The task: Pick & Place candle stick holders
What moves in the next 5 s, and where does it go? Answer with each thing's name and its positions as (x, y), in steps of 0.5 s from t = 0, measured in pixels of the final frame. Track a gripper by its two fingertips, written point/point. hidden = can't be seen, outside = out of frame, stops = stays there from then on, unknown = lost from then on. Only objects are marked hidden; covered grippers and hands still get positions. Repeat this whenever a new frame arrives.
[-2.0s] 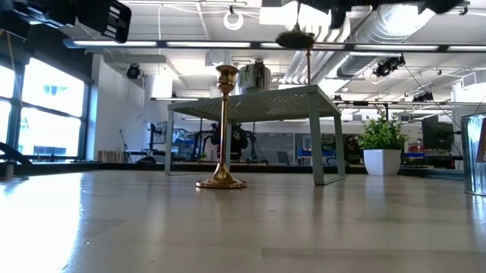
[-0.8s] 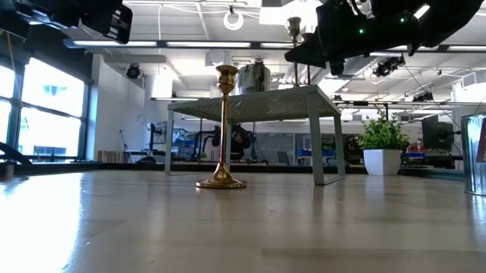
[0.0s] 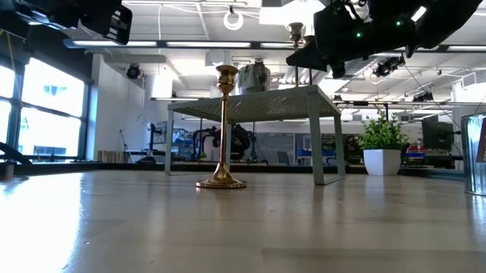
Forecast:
robot's right gripper: (289, 69)/(289, 69) (290, 72)/(291, 72) (292, 75)/(292, 75) (292, 82)/(294, 83) (287, 72)/(292, 78) (288, 67)/(295, 73) (312, 43)/(321, 47) outside outside outside/(366, 1) outside

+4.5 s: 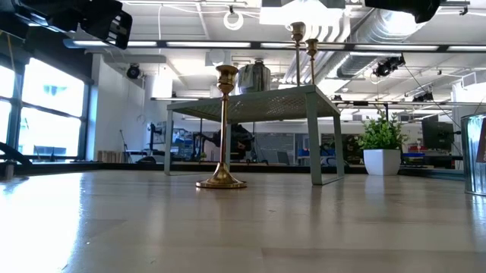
robot's left gripper: (117, 5)/outside (116, 5)/outside (116, 6)/outside (114, 11)/outside (115, 11)/outside (115, 10)/outside (115, 11)/outside (115, 10)/outside (115, 10)/outside (121, 16)/(98, 2) (115, 37)/(92, 25)
robot's right gripper: outside/(366, 1) outside outside outside outside outside outside/(462, 67) outside outside outside/(479, 125) outside/(478, 125)

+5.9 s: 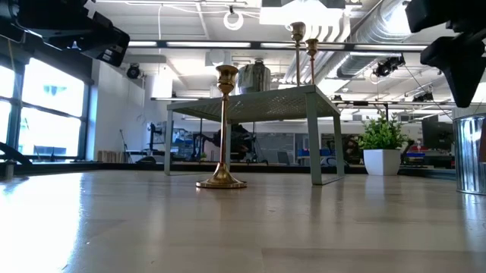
robot's right gripper: outside/(465, 106) outside/(467, 104) outside/(467, 104) outside/(469, 103) outside/(473, 103) outside/(472, 102) outside/(476, 105) outside/(474, 106) outside/(477, 117) outside/(477, 135) outside/(480, 149)

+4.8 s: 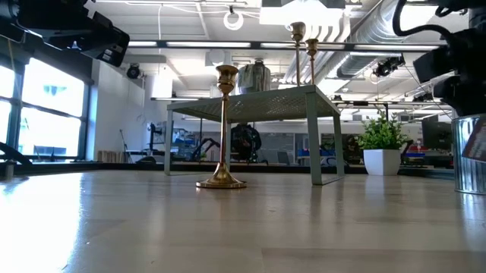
ribbed silver metal can with tag: (472, 154) (472, 154) (472, 154) (473, 154) (471, 153) (466, 151) (462, 143) (457, 130) (452, 115) (443, 102) (358, 38)
robot's left gripper: (115, 37)/(92, 25) (114, 37)/(91, 25) (114, 37)/(92, 25) (115, 37)/(92, 25) (115, 38)/(93, 25) (115, 37)/(93, 25) (135, 43)/(120, 31) (147, 42)/(137, 32) (153, 40)/(139, 24) (154, 43)/(132, 15) (157, 44)/(136, 7)
robot's right gripper: outside/(476, 145) outside/(471, 148) outside/(462, 147) outside/(470, 148) outside/(475, 149) (482, 146)/(461, 147) (474, 139)/(454, 146) (462, 101)/(439, 118) (460, 100)/(438, 117) (447, 88)/(425, 108) (360, 18)/(346, 48)

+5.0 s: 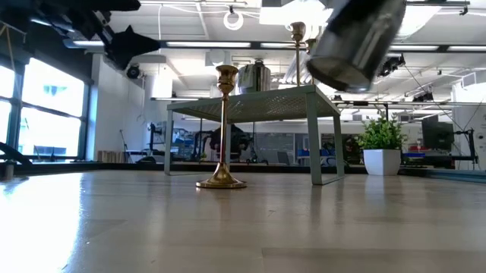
ribbed silver metal can with tag: (358, 38) (287, 18) (258, 11) (263, 13) (254, 9) (263, 8) (266, 12) (250, 12) (249, 12) (246, 12) (243, 13)
robot's left gripper: (157, 44)/(136, 7) (197, 31)/outside (224, 19)/outside (240, 28)/outside (246, 23)/outside (258, 19)/outside (260, 29)/outside (262, 32)/outside (260, 33)/outside (261, 37)/outside (261, 35)/outside
robot's right gripper: (360, 18)/(346, 48) outside/(272, 4) outside/(259, 6) outside/(257, 6) outside/(255, 3) outside/(256, 5) outside/(258, 8) outside/(253, 8) outside/(252, 6) outside/(245, 5) outside/(243, 4)

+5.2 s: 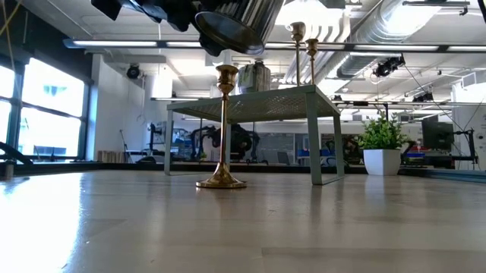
ribbed silver metal can with tag: (241, 13) (241, 17) hidden hidden hidden (203, 40) (211, 64) (213, 79) stops
robot's left gripper: (261, 36)/outside (259, 44)/(240, 9) outside outside (201, 7)/outside (214, 54)/(211, 37) (219, 81)/(219, 69) (220, 95)/(220, 85) (220, 96)/(221, 85) (221, 93)/(221, 81) (222, 85)/(221, 72)
robot's right gripper: outside/(242, 5) outside outside outside outside outside outside outside outside outside outside

